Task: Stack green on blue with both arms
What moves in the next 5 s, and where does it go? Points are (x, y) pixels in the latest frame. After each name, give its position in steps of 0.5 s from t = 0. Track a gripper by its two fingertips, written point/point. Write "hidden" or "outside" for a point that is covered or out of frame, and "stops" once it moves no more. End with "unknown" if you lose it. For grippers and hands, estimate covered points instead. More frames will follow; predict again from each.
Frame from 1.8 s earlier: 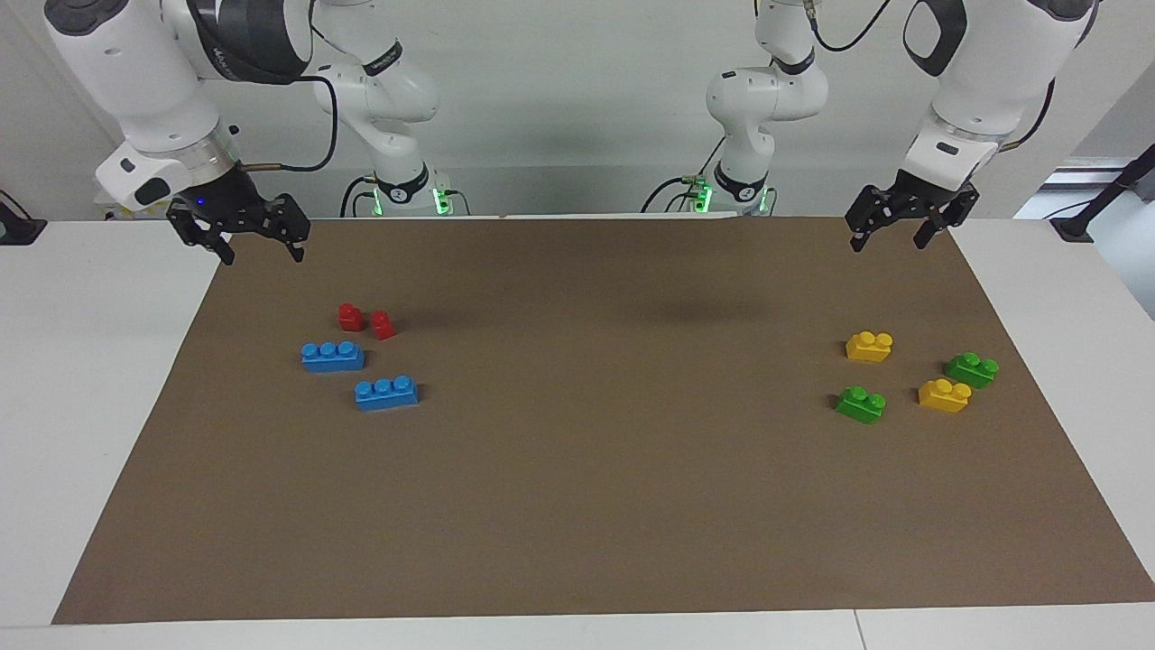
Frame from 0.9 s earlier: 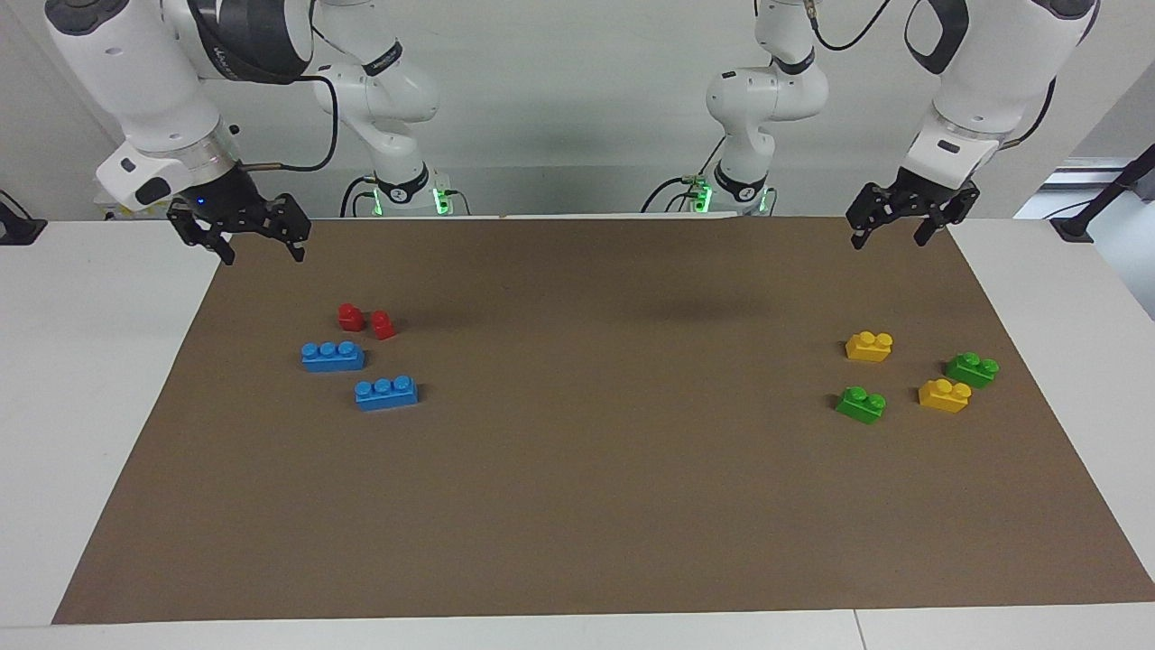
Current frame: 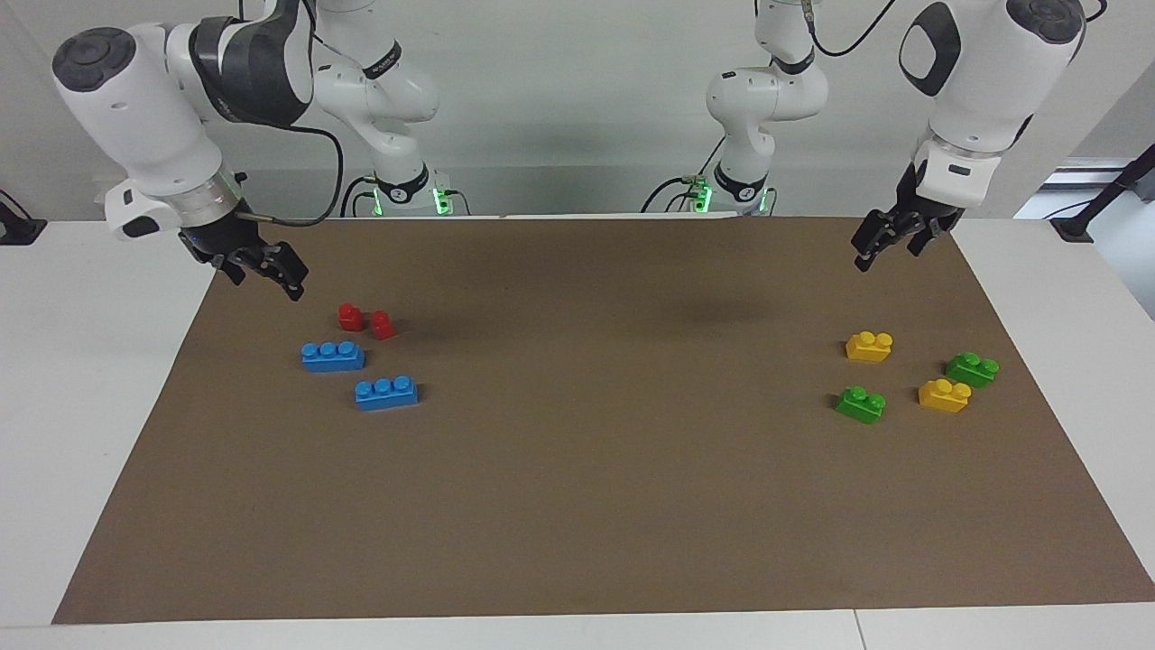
long blue brick: (386, 394) (386, 394) (386, 394) (386, 394) (386, 394) (386, 394) (386, 394) (386, 394) (387, 394) (430, 379) (488, 359)
green brick: (861, 404) (861, 404) (861, 404) (861, 404) (861, 404) (861, 404) (861, 404) (861, 404) (861, 404) (845, 391) (823, 371)
robot's left gripper: (865, 265)/(914, 250) (878, 301)/(911, 276) (871, 353)/(895, 322) (871, 387)/(889, 355) (872, 416)/(883, 381) (874, 429)/(883, 392) (877, 430)/(883, 393) (870, 431)/(876, 394) (871, 429)/(874, 405) (875, 426)/(878, 412) (874, 410)/(877, 396)
robot's right gripper: (241, 280)/(297, 293) (282, 310)/(315, 341) (338, 357)/(352, 397) (360, 369)/(368, 413) (361, 373)/(361, 419) (369, 368)/(372, 413) (366, 371)/(370, 414) (367, 381)/(369, 421) (374, 395)/(375, 411) (374, 393)/(375, 410) (452, 357)/(455, 374)

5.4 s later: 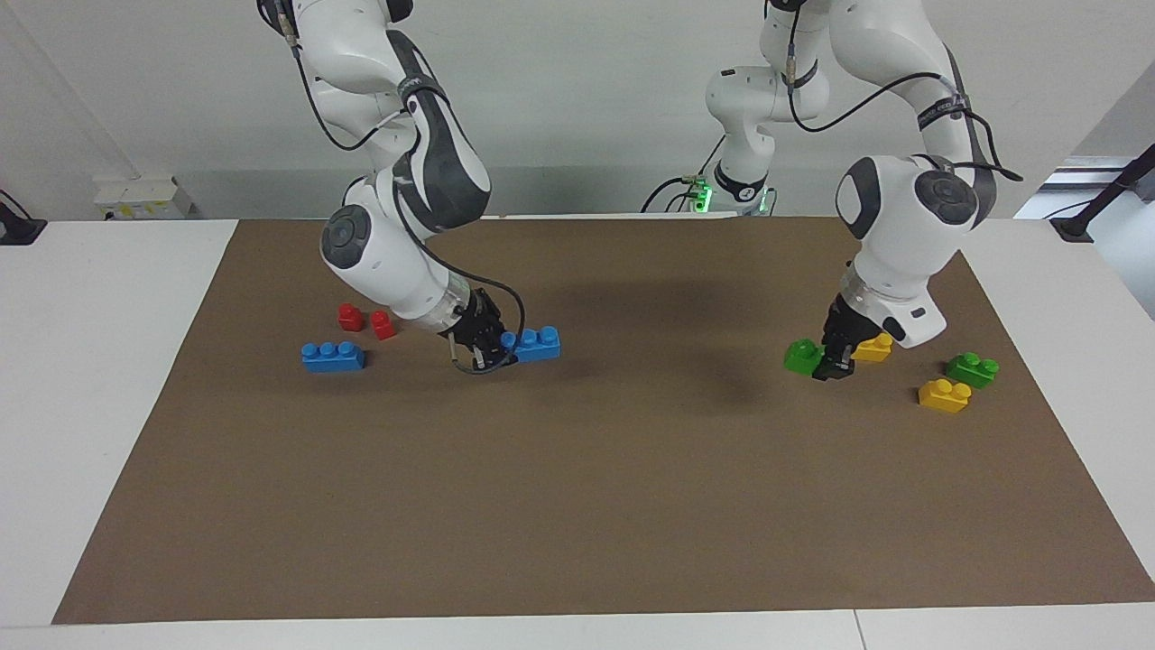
long blue brick: (531, 345) (565, 347) (588, 345) (603, 345) stops
green brick: (807, 358) (735, 334) (670, 318) (639, 315) (627, 316) (623, 319) (616, 326) (611, 331) stops
robot's left gripper: (826, 379)/(827, 363) (739, 346)/(736, 330) (682, 332)/(678, 317) (646, 328)/(643, 313) (645, 330)/(642, 315) (638, 333)/(635, 320) (632, 340)/(629, 327) (624, 344)/(621, 331) (622, 349)/(620, 336) (635, 352)/(632, 318) (684, 342)/(681, 306)
robot's right gripper: (507, 343)/(509, 361) (560, 344)/(561, 360) (571, 343)/(572, 358) (592, 341)/(593, 355) (586, 346)/(587, 360) (585, 346)/(586, 360) (584, 346)/(586, 360) (584, 346)/(585, 360) (584, 346)/(585, 360) (584, 346)/(585, 360) (578, 339)/(580, 369)

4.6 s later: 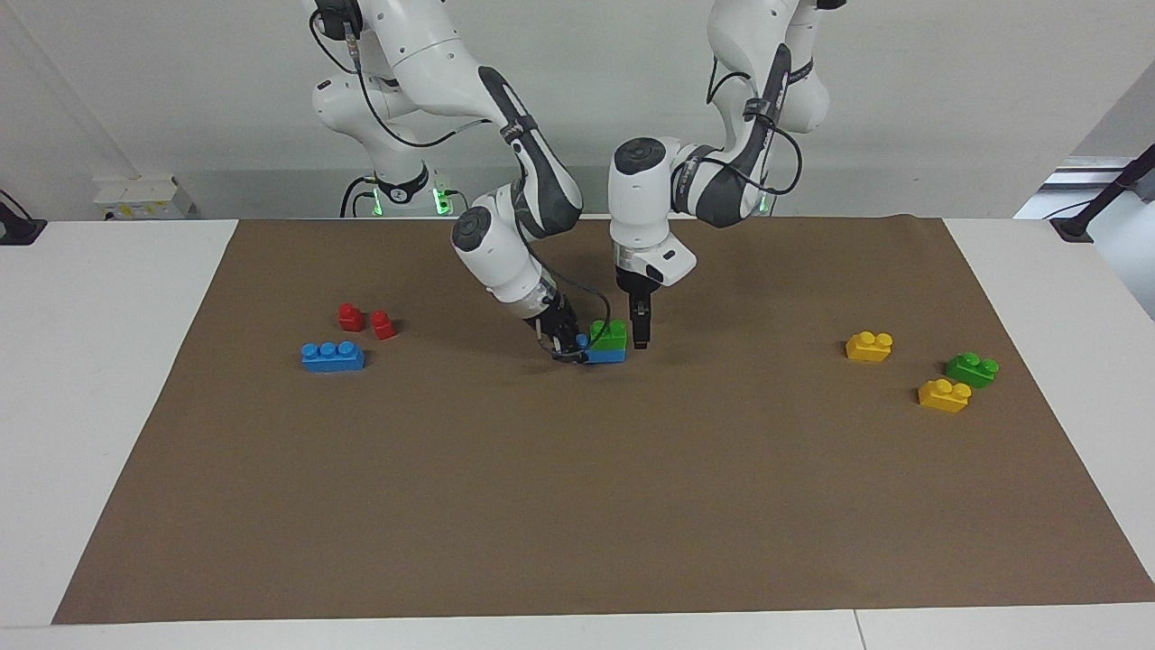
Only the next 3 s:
robot's left gripper: (642, 348)/(638, 313) (695, 342)/(692, 305) (739, 346)/(738, 308) (807, 352)/(814, 313) (855, 332)/(881, 300) (862, 304)/(912, 289) (862, 260)/(918, 250)
robot's right gripper: (584, 346)/(585, 360) (574, 337)/(575, 374) (487, 349)/(484, 392) (386, 332)/(409, 363) (288, 279)/(340, 290) (258, 242)/(320, 242) (244, 242)/(307, 243)

